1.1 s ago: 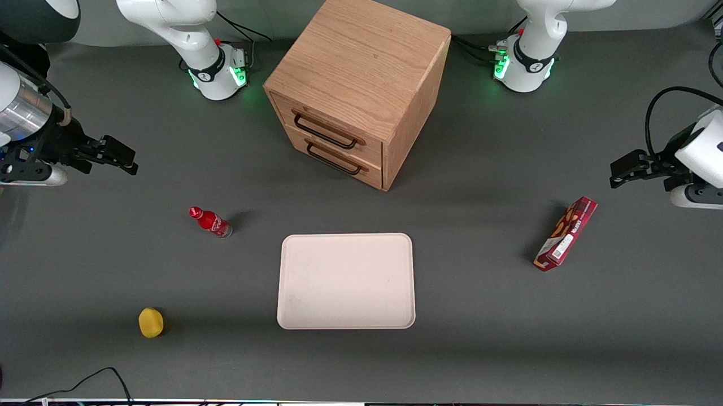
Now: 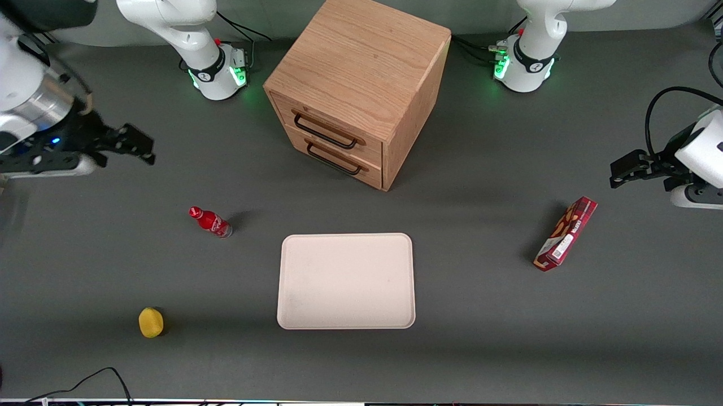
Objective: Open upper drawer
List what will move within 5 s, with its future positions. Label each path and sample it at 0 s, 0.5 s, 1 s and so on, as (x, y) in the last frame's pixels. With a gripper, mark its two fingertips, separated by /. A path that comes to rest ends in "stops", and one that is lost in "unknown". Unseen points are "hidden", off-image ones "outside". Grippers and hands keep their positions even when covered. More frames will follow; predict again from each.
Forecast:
wooden upper drawer with black handle: (351, 85) (351, 85) (351, 85) (351, 85) (351, 85) (351, 85) (351, 85) (351, 85) (342, 103) (329, 125) (317, 146)
gripper: (106, 164)/(150, 162) (193, 125)/(235, 109) (260, 109)/(290, 76) (303, 122)/(320, 85) (294, 158)/(309, 123) (302, 164)/(316, 132) (308, 162)/(323, 130) (313, 165)/(327, 134) (302, 187)/(318, 156) (285, 211)/(302, 181) (266, 233)/(283, 201)

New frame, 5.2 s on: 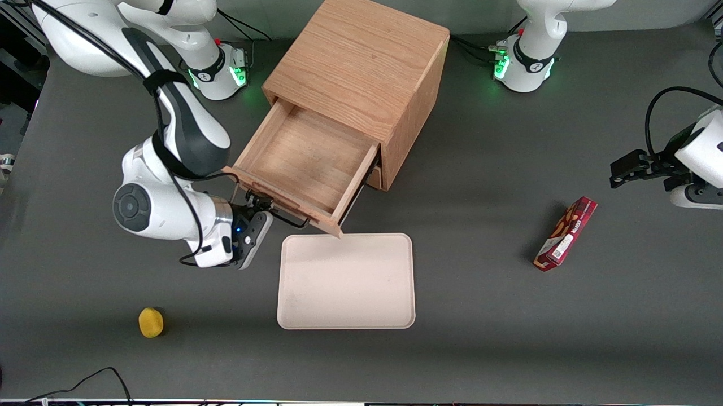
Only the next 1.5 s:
wooden upper drawer with black handle: (311, 156) (302, 170) stops
gripper: (257, 243)/(274, 212) (233, 257)/(251, 224) (197, 247)/(228, 215) (119, 179)/(164, 169)

